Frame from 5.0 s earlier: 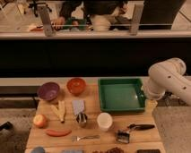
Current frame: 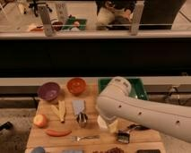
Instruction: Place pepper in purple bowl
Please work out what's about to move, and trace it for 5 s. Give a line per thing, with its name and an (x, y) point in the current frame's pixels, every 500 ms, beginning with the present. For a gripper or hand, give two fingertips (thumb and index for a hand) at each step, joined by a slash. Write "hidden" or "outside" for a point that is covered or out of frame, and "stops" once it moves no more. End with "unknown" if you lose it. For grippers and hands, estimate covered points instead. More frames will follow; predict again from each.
human hand on the left: (113, 11)/(110, 11) (112, 10)/(109, 10) (111, 9)/(108, 9) (110, 8)/(107, 9) (108, 7)/(106, 8) (107, 6)/(105, 8) outside outside outside outside outside
human hand on the right: (124, 14)/(126, 18) (124, 13)/(126, 17) (124, 13)/(125, 17) (123, 13)/(124, 17) (123, 12)/(124, 16) (122, 12)/(123, 16) outside outside outside outside outside
robot's right gripper: (111, 130)/(96, 108) (107, 133)/(92, 112) (99, 140)/(84, 118) (98, 142)/(82, 121) (96, 146)/(80, 125) (86, 147)/(68, 127) (71, 148)/(53, 130) (69, 146)/(54, 126) (65, 146)/(52, 125) (66, 145)/(53, 125) (66, 143)/(54, 124)

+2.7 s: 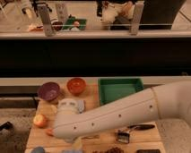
robot's right gripper: (78, 148)/(60, 129) (70, 148)/(52, 130) (67, 145)/(54, 125) (66, 146)/(53, 126) (66, 144)/(53, 124) (65, 143)/(54, 123) (65, 140)/(55, 123) (63, 137)/(56, 125) (61, 135)/(54, 121) (62, 139)/(50, 121) (62, 140)/(49, 122)

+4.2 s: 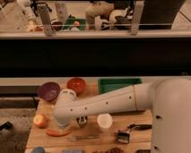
long red pepper: (58, 133) (58, 133) (58, 133) (58, 133) (58, 133) (56, 134) (58, 132) (57, 127) (57, 122) (56, 117) (55, 111)
robot's right gripper: (61, 135)/(53, 122) (62, 140)/(49, 121) (61, 141)/(49, 123) (62, 142)/(49, 124) (61, 142)/(50, 126) (58, 136)/(54, 130) (58, 132)/(57, 131) (59, 125)/(58, 123) (54, 118)/(53, 116) (44, 106)/(43, 105) (44, 99)/(43, 98)

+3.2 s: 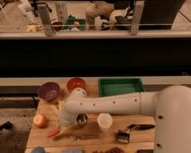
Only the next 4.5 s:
long red pepper: (58, 130) (57, 125) (56, 120) (56, 115) (55, 109) (54, 104) (53, 99) (52, 94) (52, 88) (51, 83)
robot's right gripper: (58, 130)/(58, 128) (58, 122)/(57, 121) (51, 113)/(50, 111) (43, 104)/(41, 101) (44, 99)/(43, 98) (44, 95)/(44, 94) (44, 92)/(44, 91) (45, 88)/(44, 87) (48, 85)/(47, 84) (51, 82)/(50, 81)

